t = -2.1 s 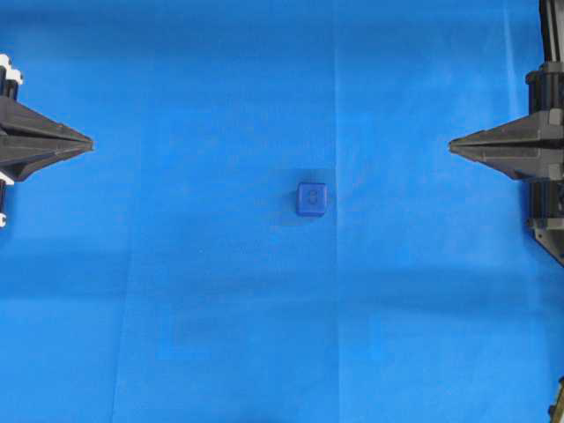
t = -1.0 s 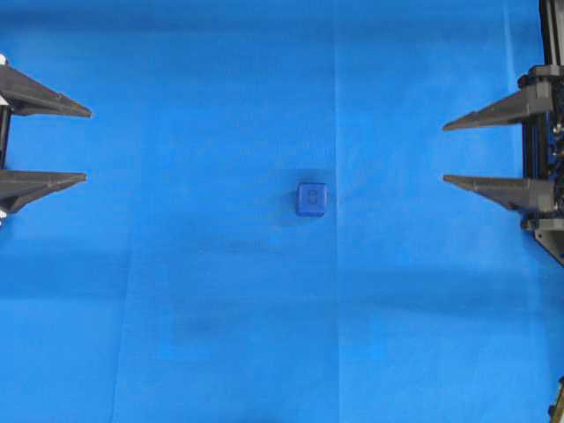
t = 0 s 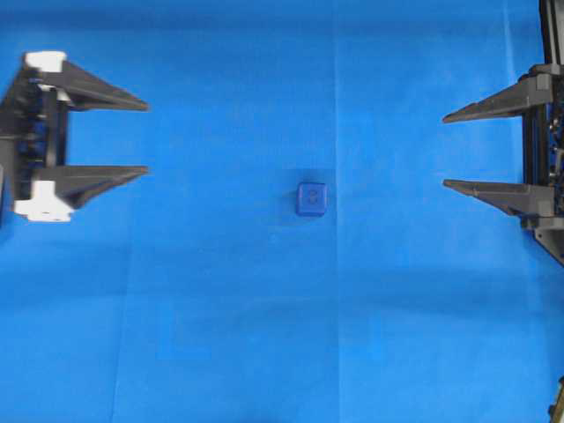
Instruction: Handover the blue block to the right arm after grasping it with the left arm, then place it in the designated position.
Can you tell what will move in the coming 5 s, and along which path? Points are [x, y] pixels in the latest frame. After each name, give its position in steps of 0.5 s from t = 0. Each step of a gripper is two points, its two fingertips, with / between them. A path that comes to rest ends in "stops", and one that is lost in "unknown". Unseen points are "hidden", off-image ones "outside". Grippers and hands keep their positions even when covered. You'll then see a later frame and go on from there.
robot's left gripper: [150, 100]/[146, 177] [275, 101]/[276, 178] [331, 103]/[334, 180] [339, 123]/[343, 194] [338, 146]/[342, 212] [334, 150]/[337, 215] [334, 149]/[337, 214] [333, 148]/[337, 214] [323, 154]/[328, 214] [320, 175]/[324, 230] [320, 179]/[324, 232]
robot's right gripper: [454, 191]/[448, 111] [454, 190]/[448, 111] [453, 187]/[448, 107] [452, 184]/[448, 105] [451, 184]/[447, 106] [451, 185]/[447, 106] [450, 185]/[447, 106] [450, 185]/[446, 107] [450, 184]/[446, 106] [445, 179]/[443, 102] [444, 180]/[443, 103]

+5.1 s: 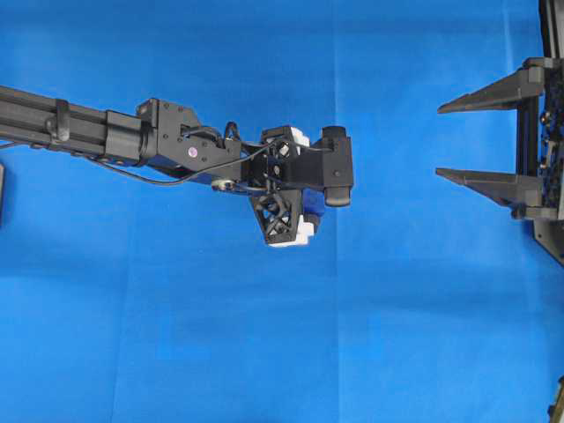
blue block: [311, 199] [312, 197] [312, 186] [314, 174] [317, 161] [318, 158] [316, 157] [300, 154] [268, 146] [241, 138] [241, 138]
robot's left gripper: [321, 181]/[324, 231] [320, 191]/[322, 221] [319, 184]/[321, 216] [323, 159]/[325, 196] [330, 151]/[332, 190] [330, 151]/[331, 190] [330, 150]/[332, 188] [318, 143]/[319, 183] [280, 129]/[280, 172] [261, 123]/[261, 167] [261, 123]/[261, 167]

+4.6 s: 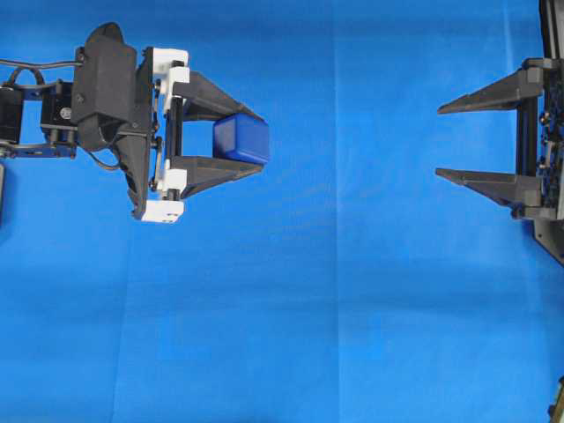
robot's right gripper: [443, 180]/[442, 104] [443, 180]/[442, 103] [444, 198]/[445, 120] [443, 199]/[449, 134] [442, 199]/[450, 146] [442, 198]/[450, 146] [442, 198]/[451, 146] [442, 199]/[450, 146] [426, 198]/[431, 145] [358, 192]/[352, 136] [254, 186]/[233, 133]

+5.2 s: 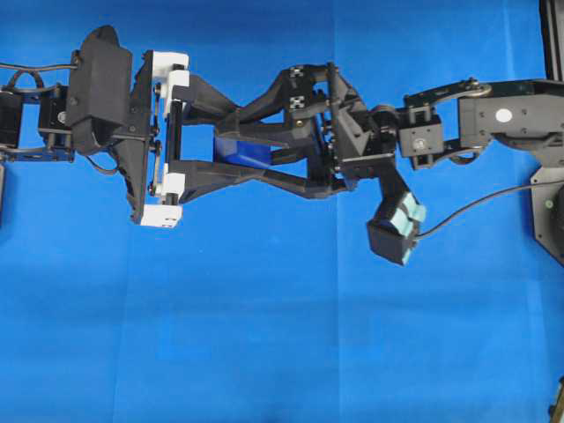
blue block: [242, 144] [242, 144] [244, 142] [244, 143] [250, 142] [272, 142] [314, 141] [348, 140] [353, 139] [361, 133] [362, 133]
robot's left gripper: [262, 128]/[261, 172] [262, 128]/[261, 172] [262, 128]/[261, 172] [262, 128]/[261, 172] [263, 110]/[262, 189] [257, 111]/[256, 190] [242, 109]/[240, 189] stops
robot's right gripper: [239, 184]/[217, 132] [232, 179]/[213, 137] [238, 167]/[224, 137] [238, 166]/[225, 137] [240, 164]/[228, 136] [267, 164]/[257, 137] [329, 161]/[324, 133] [335, 162]/[330, 133] [340, 158]/[337, 119] [345, 156]/[344, 116] [346, 156]/[346, 118]

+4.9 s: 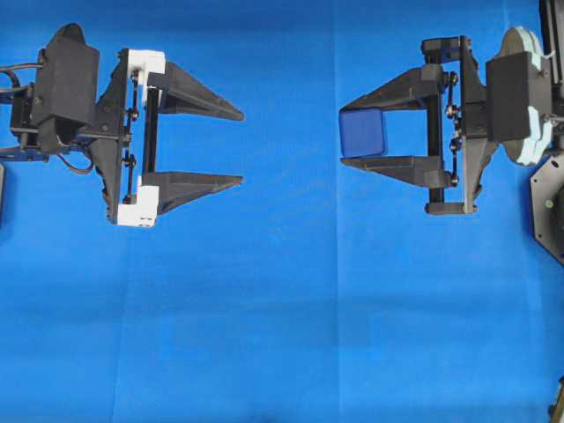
blue block: [362, 133] [363, 133] [364, 133] [369, 139] [382, 149] [385, 155] [381, 158] [356, 172] [328, 189] [305, 204] [301, 208]
robot's right gripper: [346, 156]/[346, 118] [346, 156]/[346, 118] [347, 156]/[347, 118] [349, 157]/[349, 120] [366, 171]/[367, 137] [372, 174]/[373, 140] [368, 176]/[369, 143] [326, 196]/[327, 165] [302, 215]/[304, 187] [294, 224]/[296, 198] [291, 227]/[294, 202]

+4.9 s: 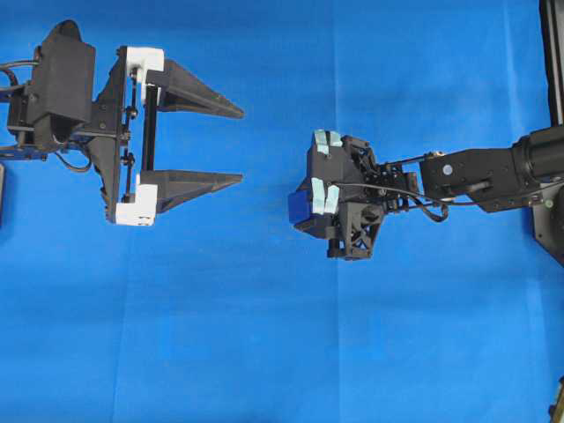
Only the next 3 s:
blue block: [302, 206] [299, 212] [317, 212] stops
robot's right gripper: [292, 227]/[294, 201] [289, 232]/[292, 207] [287, 244]/[292, 196] [287, 242]/[293, 194] [309, 217]/[315, 162] [359, 187]/[363, 123] [376, 180]/[379, 114]

